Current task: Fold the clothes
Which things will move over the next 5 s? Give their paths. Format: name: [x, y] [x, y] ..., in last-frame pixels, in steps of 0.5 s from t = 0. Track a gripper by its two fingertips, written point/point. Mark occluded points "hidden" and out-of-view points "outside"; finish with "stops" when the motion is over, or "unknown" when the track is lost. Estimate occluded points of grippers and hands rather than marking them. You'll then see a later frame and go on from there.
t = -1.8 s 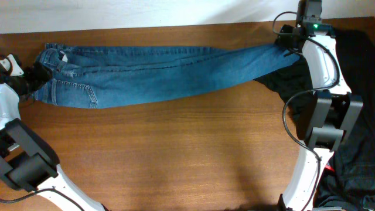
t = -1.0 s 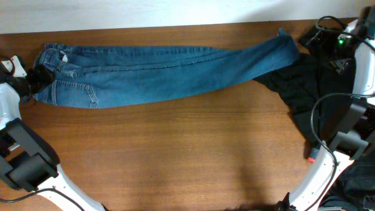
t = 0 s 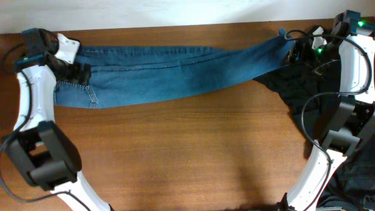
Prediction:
blue jeans: [152, 73] [152, 73] [152, 73] [153, 72] [156, 67] [156, 66] [154, 69] [151, 73] [147, 76] [139, 86] [135, 91]
robot's left gripper: [61, 67]/[89, 73] [97, 71]/[114, 89] [108, 70]/[120, 92] [120, 84]/[120, 84] [113, 57]/[116, 63] [110, 56]/[120, 69] [90, 65]/[107, 72] [73, 76]/[91, 77] [71, 81]/[88, 81] [51, 108]/[72, 101] [49, 110]/[68, 102]
robot's right gripper: [280, 63]/[301, 75] [280, 64]/[301, 75] [280, 64]/[301, 75] [280, 64]/[301, 76] [280, 64]/[301, 76] [280, 64]/[301, 76] [283, 58]/[304, 69] [271, 64]/[288, 76] [268, 55]/[278, 68] [276, 85]/[296, 98] [291, 76]/[313, 88]

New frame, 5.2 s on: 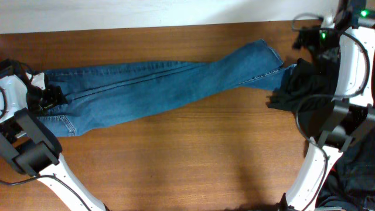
blue jeans: [135, 91] [135, 91] [135, 91] [135, 91] [134, 91] [132, 91] [128, 93] stops
robot's right gripper: [292, 49]/[317, 59] [273, 52]/[297, 59] [269, 54]/[291, 62] [257, 55]/[277, 61] [259, 59]/[261, 60] [228, 42]/[230, 42] [172, 69]/[185, 62] [258, 56]/[274, 62] [275, 67]/[289, 77] [272, 67]/[284, 77] [272, 67]/[282, 75]

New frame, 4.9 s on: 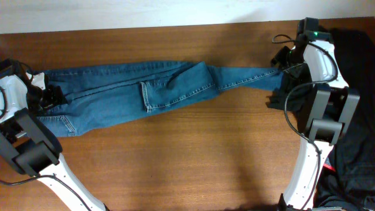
blue jeans: [126, 93] [127, 92] [127, 91] [126, 90] [126, 89] [129, 88] stops
robot's right gripper: [272, 66]/[283, 75] [270, 60]/[270, 60] [270, 37]/[270, 37] [279, 53]/[279, 53] [257, 44]/[268, 50] [276, 66]/[298, 72] [291, 48]/[294, 49] [272, 66]/[273, 66] [263, 57]/[276, 59] [261, 57]/[278, 60] [204, 51]/[222, 41]

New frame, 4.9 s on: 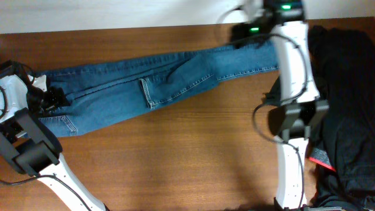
blue jeans: [131, 87] [131, 87] [131, 87] [131, 87] [134, 87] [141, 83] [137, 86] stops
robot's left gripper: [51, 113]/[70, 104] [51, 113]/[71, 104] [51, 113]/[71, 104] [52, 113]/[71, 104] [51, 113]/[74, 102] [53, 114]/[76, 103] [56, 115]/[77, 103] [56, 115]/[77, 103] [39, 105]/[64, 94] [15, 106]/[46, 97] [6, 111]/[38, 101]
robot's right gripper: [225, 43]/[245, 36] [157, 93]/[170, 76] [145, 116]/[156, 98] [159, 101]/[159, 101] [200, 53]/[200, 52] [284, 29]/[287, 29] [277, 52]/[281, 53] [273, 63]/[279, 64] [280, 54]/[292, 56] [270, 54]/[282, 55] [249, 72]/[260, 72]

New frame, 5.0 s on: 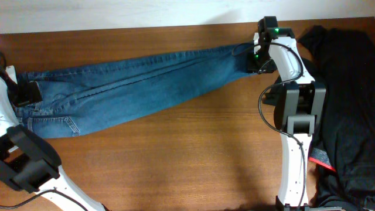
blue jeans: [137, 86] [137, 86] [137, 86] [137, 86] [140, 86] [149, 86] stops
robot's left gripper: [6, 111]/[38, 101] [6, 110]/[38, 100] [9, 109]/[40, 99] [9, 110]/[41, 100] [12, 110]/[43, 99] [12, 110]/[43, 99] [10, 105]/[40, 96] [22, 98]/[44, 98] [27, 95]/[48, 97] [40, 100]/[44, 100] [26, 76]/[29, 76]
robot's right gripper: [249, 72]/[260, 72] [265, 48]/[280, 48] [275, 48]/[292, 49] [270, 52]/[287, 52] [288, 62]/[288, 62] [297, 63]/[301, 65] [285, 42]/[291, 43] [261, 52]/[267, 52] [261, 53]/[267, 53] [261, 54]/[267, 54] [260, 56]/[267, 56]

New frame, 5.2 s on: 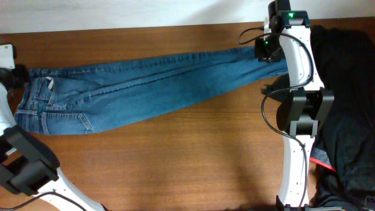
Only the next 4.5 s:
blue jeans: [149, 86] [149, 86] [149, 86] [149, 86] [148, 85] [146, 81] [144, 79] stops
robot's left gripper: [22, 76]/[25, 75] [51, 93]/[55, 90] [43, 100]/[52, 90] [52, 99]/[52, 99] [52, 86]/[52, 86] [29, 54]/[29, 54] [41, 72]/[41, 72] [37, 72]/[37, 72] stops
robot's right gripper: [259, 60]/[265, 61] [259, 61]/[265, 62] [259, 62]/[265, 63] [259, 62]/[265, 62] [259, 62]/[265, 62] [259, 62]/[265, 63] [260, 62]/[267, 63] [267, 43]/[280, 44] [291, 50]/[304, 54] [287, 65]/[289, 66]

